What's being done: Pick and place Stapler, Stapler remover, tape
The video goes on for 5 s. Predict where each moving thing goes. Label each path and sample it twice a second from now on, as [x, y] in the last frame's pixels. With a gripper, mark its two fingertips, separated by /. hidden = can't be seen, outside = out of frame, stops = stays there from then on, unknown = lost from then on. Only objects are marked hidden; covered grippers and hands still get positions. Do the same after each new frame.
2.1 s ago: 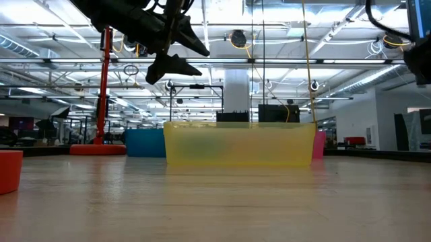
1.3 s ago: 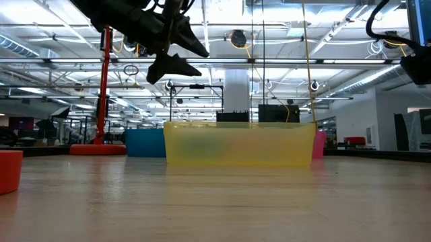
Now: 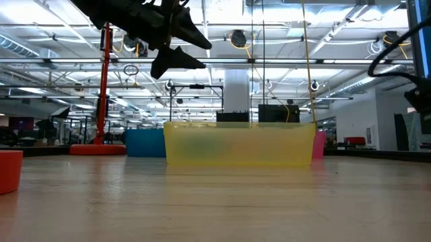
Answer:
grey stapler: hidden hidden hidden hidden [383, 89] [280, 107] [265, 143] [267, 155] stops
robot's left gripper: [205, 67]/[211, 49] [205, 64]/[211, 46] [204, 53]/[203, 32] [154, 30]/[149, 9] [122, 37]/[113, 18] [121, 40]/[112, 21] [121, 43]/[112, 24] [120, 46]/[111, 28] [120, 47]/[111, 29] stops
robot's right gripper: outside outside outside outside [360, 94]/[362, 96] [247, 89]/[248, 91] [255, 137]/[256, 137] [261, 148]/[262, 149] [269, 101]/[272, 107] [428, 46]/outside outside

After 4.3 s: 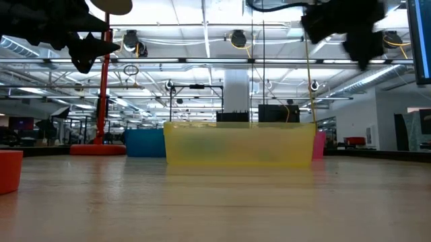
yellow tape roll: hidden hidden hidden hidden hidden hidden hidden hidden [385, 112] [294, 75] [283, 117]
robot's left gripper: [120, 47]/[111, 29] [119, 50]/[110, 32] [119, 50]/[110, 32] [119, 50]/[110, 32] [119, 50]/[110, 32] [119, 50]/[111, 32] [119, 50]/[111, 32] [120, 51]/[112, 33] [120, 52]/[114, 33] [120, 55]/[114, 38] [125, 61]/[122, 47]
robot's right gripper: [358, 63]/[361, 72] outside outside outside outside outside outside outside [390, 128]/[392, 131] [294, 85]/[296, 86] [287, 120]/[288, 121]

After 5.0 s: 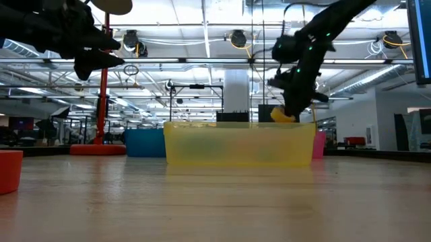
robot's left gripper: [125, 61]/[122, 47] [126, 64]/[125, 50] [126, 64]/[125, 50] [126, 64]/[125, 50] [126, 64]/[125, 50] [126, 63]/[123, 50] [123, 59]/[116, 43] [121, 56]/[113, 40] [115, 60]/[105, 42] [111, 61]/[99, 43] [111, 61]/[99, 42]
robot's right gripper: [287, 120]/[288, 121] [302, 138]/[304, 138] [305, 138]/[307, 137] [304, 137]/[308, 136] [304, 98]/[307, 102] [300, 38]/[303, 47] [361, 44]/[364, 53] outside outside outside outside

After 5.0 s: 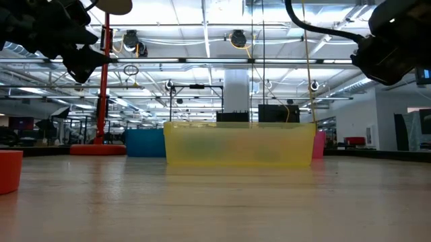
orange tape roll: hidden hidden hidden hidden hidden hidden [277, 50] [270, 69] [283, 125] hidden hidden
robot's left gripper: [111, 61]/[99, 42] [112, 60]/[100, 42] [112, 60]/[100, 42] [112, 60]/[100, 42] [112, 60]/[101, 42] [113, 59]/[101, 41] [114, 57]/[101, 39] [119, 50]/[108, 34] [120, 53]/[112, 35] stops
robot's right gripper: outside outside outside outside outside outside [300, 85]/[303, 88] [271, 76]/[273, 77] [286, 128]/[288, 128] [282, 138]/[283, 138] [295, 141]/[297, 141]

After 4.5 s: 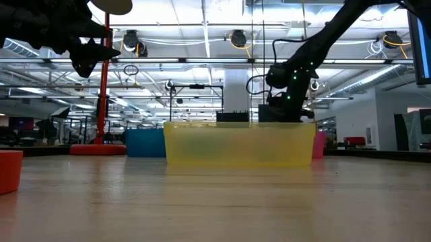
robot's left gripper: [120, 53]/[112, 35] [120, 53]/[112, 35] [120, 53]/[112, 35] [121, 49]/[114, 28] [120, 44]/[115, 19] [116, 43]/[109, 17] [120, 29]/[112, 1] outside [47, 28]/outside outside/[20, 46] outside/[12, 88]
robot's right gripper: [282, 138]/[283, 138] [295, 141]/[297, 141] [295, 142]/[299, 141] [283, 112]/[286, 112] [276, 54]/[276, 54] [303, 62]/[303, 62] [331, 47]/[331, 47] [342, 50]/[342, 50] [341, 63]/[341, 63] [342, 62]/[342, 62] [345, 61]/[345, 61]

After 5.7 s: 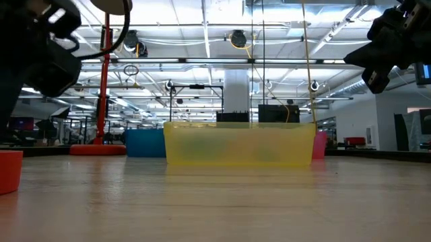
red tape roll: [5, 172] [6, 164] [6, 156] [53, 105] hidden [265, 18] [271, 30] [275, 37] stops
robot's left gripper: outside outside outside outside [200, 17]/[202, 10] [242, 22]/[244, 18] [272, 45]/[274, 42] [271, 47]/[273, 45] [272, 46]/[274, 43] [272, 47]/[275, 43] [270, 51]/[274, 45]
robot's right gripper: [345, 61]/[345, 61] [344, 61]/[344, 61] [344, 61]/[344, 61] [344, 61]/[344, 61] [344, 61]/[344, 61] [344, 62]/[344, 62] [326, 49]/[326, 50] [303, 28]/[302, 41] [290, 19]/[286, 38] [274, 20]/[272, 37] [273, 28]/[272, 30]

